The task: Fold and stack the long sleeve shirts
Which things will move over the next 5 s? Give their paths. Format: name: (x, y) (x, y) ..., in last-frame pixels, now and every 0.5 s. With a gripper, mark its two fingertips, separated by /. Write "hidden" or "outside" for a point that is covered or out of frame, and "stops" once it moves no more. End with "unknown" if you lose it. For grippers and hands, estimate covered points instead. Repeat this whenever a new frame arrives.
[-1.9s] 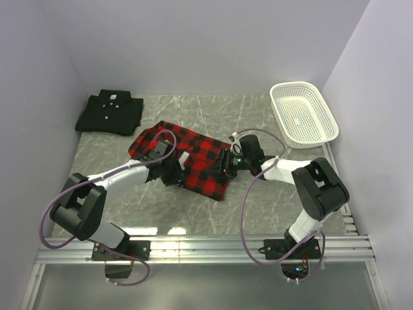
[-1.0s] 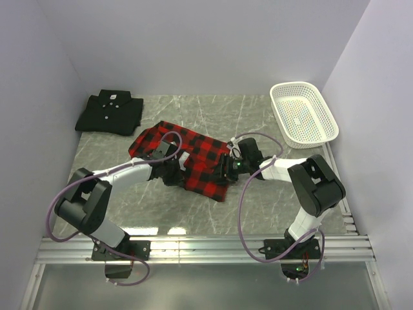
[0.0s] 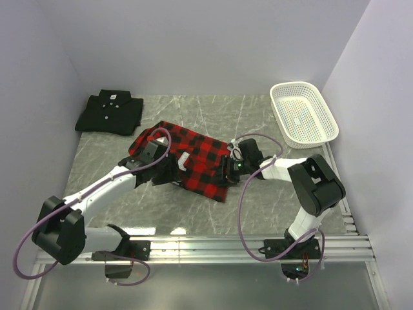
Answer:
robot's left gripper: (168, 181)/(182, 178) (175, 185)/(186, 181) (156, 186)/(174, 177) (153, 187)/(171, 177) (158, 185)/(175, 177) (174, 182)/(190, 179) (175, 177)/(191, 175) (163, 180)/(179, 179) (152, 175)/(170, 168) (197, 167)/(199, 165) (185, 185)/(186, 184)
robot's right gripper: (210, 182)/(216, 184) (209, 179)/(215, 180) (188, 184)/(196, 177) (188, 189)/(192, 184) (191, 185)/(191, 185) (195, 177)/(195, 177) (195, 178)/(195, 178) (191, 180)/(191, 180) (188, 192)/(194, 187) (203, 180)/(209, 179) (210, 195)/(216, 197)

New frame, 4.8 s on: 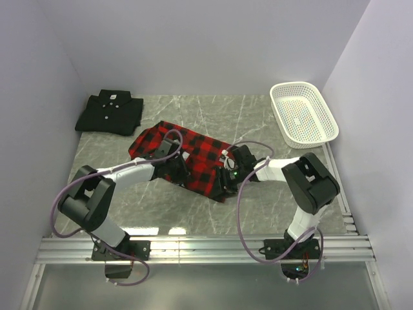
red and black plaid shirt: (187, 158) (187, 158) (187, 158) (187, 158) (187, 158) (187, 158) (184, 156) (183, 154) (182, 153) (189, 155) (203, 157)
robot's left gripper: (193, 180)/(194, 180) (181, 183)/(183, 182) (175, 174)/(179, 172) (182, 170)/(200, 170) (214, 175)/(231, 183) (221, 187)/(229, 192) (218, 188)/(219, 189) (213, 180)/(219, 182) (205, 177)/(218, 181) (175, 157)/(192, 155) (143, 158)/(155, 152)
robot's right gripper: (209, 196)/(214, 198) (215, 182)/(220, 184) (225, 149)/(228, 153) (237, 137)/(247, 145) (259, 135)/(274, 147) (265, 156)/(279, 169) (247, 161)/(256, 173) (224, 166)/(231, 178) (218, 169)/(219, 170) (227, 163)/(227, 163) (247, 156)/(247, 156)

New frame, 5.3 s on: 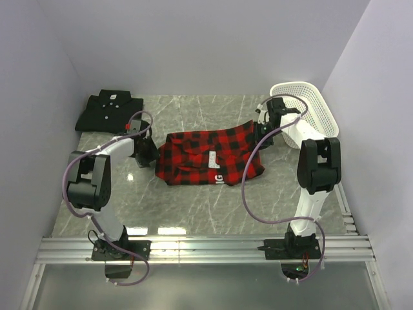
red and black plaid shirt: (210, 157) (218, 153) (218, 154) (212, 158) (205, 158) (202, 158) (200, 157) (198, 157) (198, 156) (197, 156) (192, 158)
robot's left gripper: (151, 165)/(159, 161) (169, 172)/(172, 170) (177, 178)/(180, 176) (177, 178)/(180, 176) (177, 179)/(180, 177) (176, 180)/(179, 178) (175, 183)/(178, 180) (166, 178)/(173, 171) (166, 151)/(176, 141) (172, 150)/(176, 146) (167, 158)/(167, 157)
robot's right gripper: (251, 151)/(251, 151) (256, 143)/(256, 143) (248, 133)/(249, 133) (235, 139)/(236, 139) (223, 133)/(223, 132) (206, 144)/(206, 144) (192, 154)/(198, 151) (184, 143)/(193, 140) (204, 155)/(210, 155) (194, 158)/(199, 159) (190, 179)/(195, 181)

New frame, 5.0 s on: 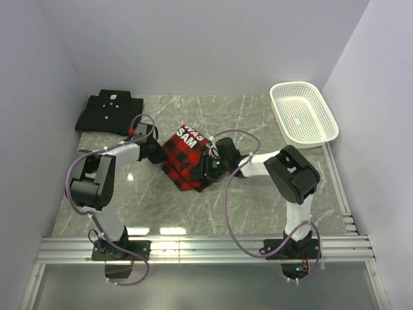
robot's left gripper: (168, 158)/(168, 157) (156, 149)/(166, 139) (186, 130)/(190, 126) (179, 142)/(184, 136) (169, 138)/(176, 132) (165, 155)/(170, 149) (163, 154)/(170, 145) (165, 150)/(173, 142) (171, 134)/(182, 127) (161, 127)/(173, 119) (178, 170)/(182, 168)
robot's right gripper: (190, 179)/(195, 181) (196, 156)/(202, 157) (209, 142)/(213, 146) (221, 153)/(224, 157) (199, 126)/(204, 129) (193, 143)/(197, 146) (204, 137)/(208, 140) (200, 182)/(206, 182) (181, 194)/(187, 193) (215, 152)/(222, 153) (215, 165)/(218, 166)

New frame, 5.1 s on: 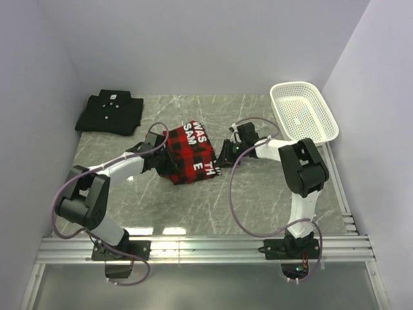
red and black plaid shirt: (188, 153) (190, 165) (190, 165) (190, 165) (191, 165) (191, 165) (192, 165) (190, 166) (182, 167) stops
robot's left gripper: (177, 172)/(180, 170) (163, 177)/(170, 172) (166, 164)/(176, 158) (170, 183)/(176, 178) (171, 183)/(177, 177) (164, 180)/(174, 172) (159, 178)/(165, 173) (159, 169)/(164, 164) (150, 147)/(165, 140) (185, 160)/(205, 166) (199, 187)/(211, 197)
robot's right gripper: (215, 166)/(217, 166) (204, 188)/(206, 188) (195, 146)/(201, 148) (194, 150)/(199, 153) (209, 140)/(214, 145) (218, 139)/(224, 143) (221, 138)/(225, 140) (221, 161)/(221, 161) (211, 174)/(218, 176) (237, 161)/(247, 168) (242, 165)/(252, 174)

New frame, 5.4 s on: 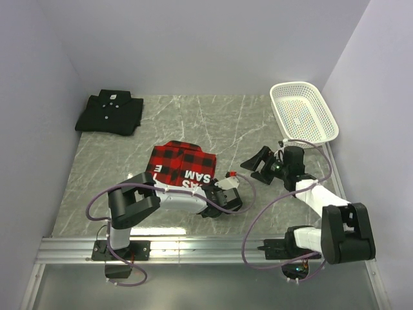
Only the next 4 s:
red and black plaid shirt: (180, 169) (181, 169) (182, 169) (183, 169) (202, 158) (237, 135) (253, 125) (236, 130) (214, 150)
robot's left gripper: (202, 191)/(204, 192) (204, 187)/(204, 187) (206, 185)/(206, 185) (206, 181)/(216, 186) (167, 152)/(189, 151) (133, 151)/(155, 145) (127, 152)/(148, 144) (122, 153)/(143, 144) (116, 153)/(136, 142)
robot's right gripper: (241, 165)/(250, 174) (218, 170)/(226, 180) (196, 167)/(203, 176) (197, 171)/(197, 171) (216, 160)/(216, 160) (243, 121)/(243, 121) (270, 118)/(271, 117) (247, 114)/(248, 113) (203, 165)/(203, 165)

